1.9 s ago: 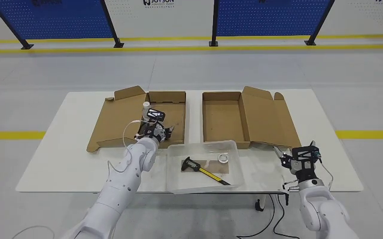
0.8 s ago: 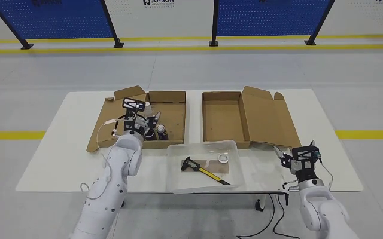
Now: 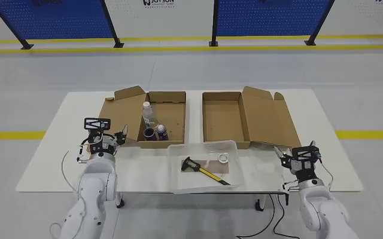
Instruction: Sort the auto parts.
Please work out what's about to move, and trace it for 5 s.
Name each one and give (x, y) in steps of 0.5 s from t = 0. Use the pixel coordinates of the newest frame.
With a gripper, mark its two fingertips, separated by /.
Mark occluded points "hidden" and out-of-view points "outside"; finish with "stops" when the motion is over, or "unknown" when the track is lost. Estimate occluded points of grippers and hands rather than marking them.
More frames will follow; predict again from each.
robot's right gripper: (278, 146)/(318, 143) (265, 142)/(303, 132) (214, 165)/(235, 136) (206, 186)/(221, 157) (209, 185)/(223, 155) (204, 181)/(220, 152) (194, 173)/(212, 146) (190, 174)/(207, 148) (190, 176)/(203, 148) (188, 177)/(201, 149) (187, 178)/(200, 153)

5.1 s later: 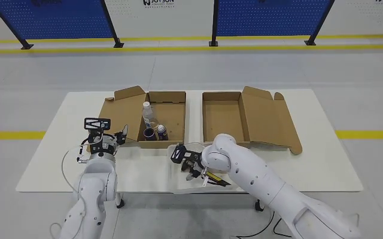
black and yellow caliper: (202, 170) (202, 170) (202, 170) (202, 170) (202, 169) (201, 168) (200, 167) (202, 161) (204, 155) (211, 143) (220, 128)
robot's right gripper: (188, 178)/(199, 156) (191, 177)/(201, 159) (193, 177)/(202, 160) (194, 176)/(201, 161) (196, 171)/(198, 166) (194, 168)/(197, 162) (192, 163)/(195, 158) (192, 155)/(196, 149) (194, 153)/(198, 148) (200, 130)/(205, 125) (218, 104)/(223, 101)

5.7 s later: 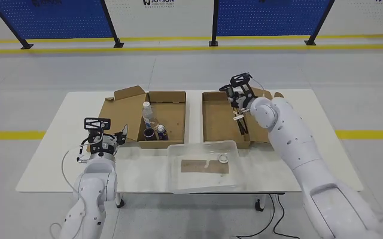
black and yellow caliper: (233, 107) (235, 115) (233, 120) (231, 123) stops
robot's right gripper: (232, 98)/(238, 97) (234, 108)/(240, 107) (233, 108)/(244, 106) (223, 102)/(245, 94) (215, 118)/(241, 101) (213, 135)/(240, 116) (213, 139)/(240, 121) (201, 157)/(227, 136) (202, 165)/(229, 150) (202, 170)/(228, 155) (202, 172)/(227, 157)

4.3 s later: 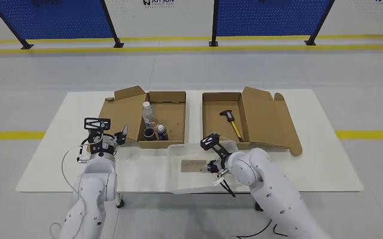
white tape roll: hidden hidden hidden hidden hidden hidden (223, 158) hidden hidden hidden (215, 173)
robot's right gripper: (202, 168)/(229, 153) (202, 171)/(228, 156) (201, 173)/(225, 158) (197, 176)/(221, 160) (201, 171)/(225, 155) (198, 175)/(222, 159) (191, 182)/(215, 166) (196, 177)/(220, 161) (189, 187)/(212, 169) (199, 170)/(224, 155) (209, 170)/(228, 159)

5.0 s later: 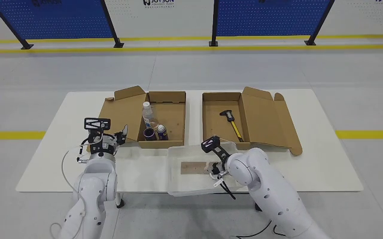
white tape roll: (215, 173) (215, 173) (215, 173) (215, 174) (214, 171) (213, 169) (207, 161) (205, 155) (220, 127) (227, 125) (227, 129)
robot's right gripper: (209, 170)/(228, 159) (215, 168)/(227, 162) (217, 172)/(227, 167) (218, 173)/(227, 168) (221, 171)/(221, 171) (219, 167)/(219, 166) (212, 158)/(212, 158) (207, 157)/(208, 157) (227, 123)/(227, 123) (235, 122)/(236, 122) (233, 128)/(234, 128)

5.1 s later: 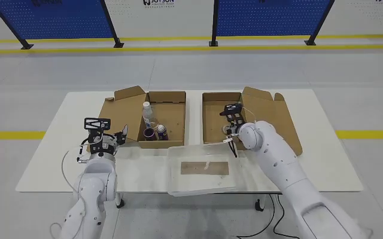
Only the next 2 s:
robot's right gripper: (233, 128)/(233, 128) (228, 128)/(234, 127) (220, 110)/(241, 112) (231, 110)/(255, 114) (230, 125)/(255, 123)

